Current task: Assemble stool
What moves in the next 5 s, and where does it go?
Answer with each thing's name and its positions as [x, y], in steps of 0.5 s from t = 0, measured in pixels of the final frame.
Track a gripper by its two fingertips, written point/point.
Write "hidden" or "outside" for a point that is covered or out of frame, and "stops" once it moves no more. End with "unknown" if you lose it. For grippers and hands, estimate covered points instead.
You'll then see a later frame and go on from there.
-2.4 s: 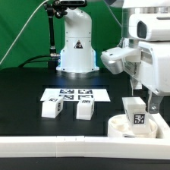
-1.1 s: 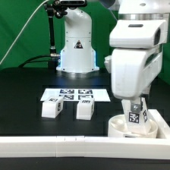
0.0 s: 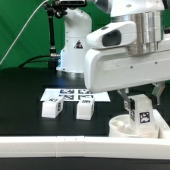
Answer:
white stool leg with markers: [141, 116] [143, 117] [144, 117] [147, 118] [151, 119] [152, 120] stops
gripper: [134, 109]/[150, 105] [134, 108]/[152, 107] [134, 108]/[152, 108] [137, 107]/[151, 109] [145, 105]/[153, 109] [144, 104]/[157, 110] [152, 97]/outside [149, 100]/outside [147, 103]/outside [150, 105]/outside [154, 108]/[167, 97]

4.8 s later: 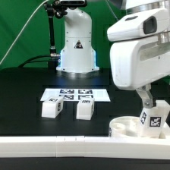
white stool leg with markers: [153, 120] [153, 120] [153, 120] [153, 120] [151, 121] [148, 121] [146, 120] [143, 119] [134, 119] [127, 120] [125, 120]
round white stool seat: [134, 130] [134, 130] [134, 130] [135, 130] [135, 130] [134, 130] [133, 129] [133, 129] [133, 128] [131, 130] [130, 130]
gripper: [153, 106]/outside [151, 108]/[160, 98] [155, 115]/[146, 105] [154, 117]/[145, 108] [151, 115]/[147, 109] [138, 114]/[145, 109] [136, 115]/[148, 111] [132, 113]/[149, 110] [126, 112]/[144, 110] [121, 112]/[140, 110] [98, 100]/[133, 96]

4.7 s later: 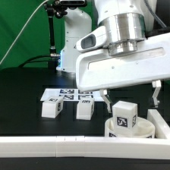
gripper: [117, 112]/[149, 108] [73, 94]/[108, 90] [65, 94]/[99, 91] [51, 96]/[84, 94] [38, 100]/[70, 98] [63, 106]/[92, 103] [70, 106]/[99, 101] [71, 102]/[96, 101] [70, 100]/[94, 100] [69, 102]/[93, 102] [70, 107]/[95, 107]

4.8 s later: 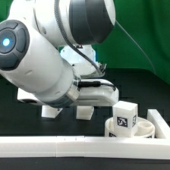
white stool leg with markers: [86, 108] [86, 108] [86, 108] [85, 108] [89, 97] [95, 83] [97, 82] [101, 82] [109, 88] [115, 91] [133, 84]
gripper: [70, 106]/[95, 106] [70, 107]/[96, 107] [73, 108]/[98, 108] [72, 110]/[97, 110] [78, 110]/[91, 110] [83, 96]/[96, 95] [90, 84]/[104, 84] [94, 82]/[109, 81] [100, 83]/[116, 82] [107, 83]/[123, 81] [124, 76]/[141, 74]

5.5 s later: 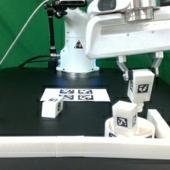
white stool leg with markers: [141, 89] [144, 92] [147, 97] [150, 101] [152, 104] [152, 103] [152, 104] [150, 107] [150, 109] stops
gripper: [133, 79]/[150, 77] [137, 82]/[154, 80] [140, 85]/[156, 83] [143, 94]/[159, 92] [144, 95]/[161, 93] [145, 93]/[161, 91] [144, 95]/[160, 93] [142, 98]/[158, 96] [142, 100]/[158, 98] [140, 100]/[160, 98] [135, 96]/[166, 93]

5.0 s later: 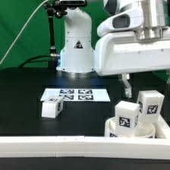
white stool leg with markers: [127, 120] [127, 120] [127, 120] [127, 120] [127, 120] [127, 120] [128, 120] [129, 120] [125, 116] [121, 112] [118, 111]
round white stool seat: [130, 130] [130, 130] [130, 130] [130, 130] [130, 130] [131, 130] [132, 130] [133, 130] [133, 129] [132, 127] [132, 126]
gripper: [135, 96]/[166, 93] [135, 91]/[165, 87] [132, 90]/[165, 87] [131, 89]/[163, 86] [133, 92]/[165, 89] [132, 97]/[165, 94] [142, 96]/[158, 94] [142, 95]/[160, 95] [148, 93]/[163, 96] [151, 93]/[162, 97] [152, 93]/[157, 98]

